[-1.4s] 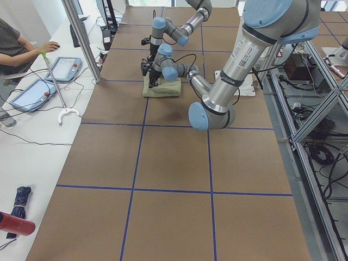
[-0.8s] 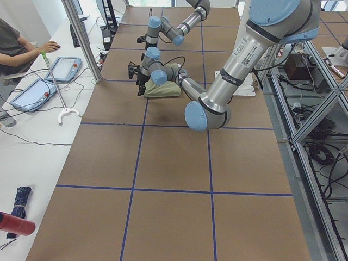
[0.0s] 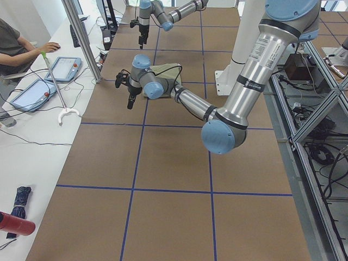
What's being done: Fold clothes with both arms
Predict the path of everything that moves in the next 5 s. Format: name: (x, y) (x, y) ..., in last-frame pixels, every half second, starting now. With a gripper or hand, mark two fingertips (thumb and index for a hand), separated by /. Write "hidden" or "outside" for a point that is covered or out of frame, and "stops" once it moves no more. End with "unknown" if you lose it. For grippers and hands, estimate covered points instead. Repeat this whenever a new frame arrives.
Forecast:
person's hand: (55, 46)/(60, 46) (55, 45)/(61, 46) (55, 45)/(61, 46) (55, 45)/(61, 46) (55, 45)/(61, 46) (55, 45)/(61, 46) (52, 45)/(55, 43) (48, 45)/(50, 41) outside outside outside
robot's left gripper: (130, 108)/(133, 97) (118, 139)/(128, 128) (128, 171)/(139, 157) (139, 186)/(148, 170) (148, 187)/(155, 170) (150, 184)/(159, 167) (150, 181)/(158, 164) (149, 181)/(158, 163) (150, 180)/(159, 162) (154, 179)/(158, 160) (155, 180)/(158, 161)
robot's right gripper: (142, 49)/(145, 45) (148, 30)/(149, 25) (163, 18)/(162, 14) (166, 16)/(165, 13) (167, 17)/(166, 13) (168, 15)/(168, 11) (171, 9)/(172, 6) (174, 6)/(173, 2) stops

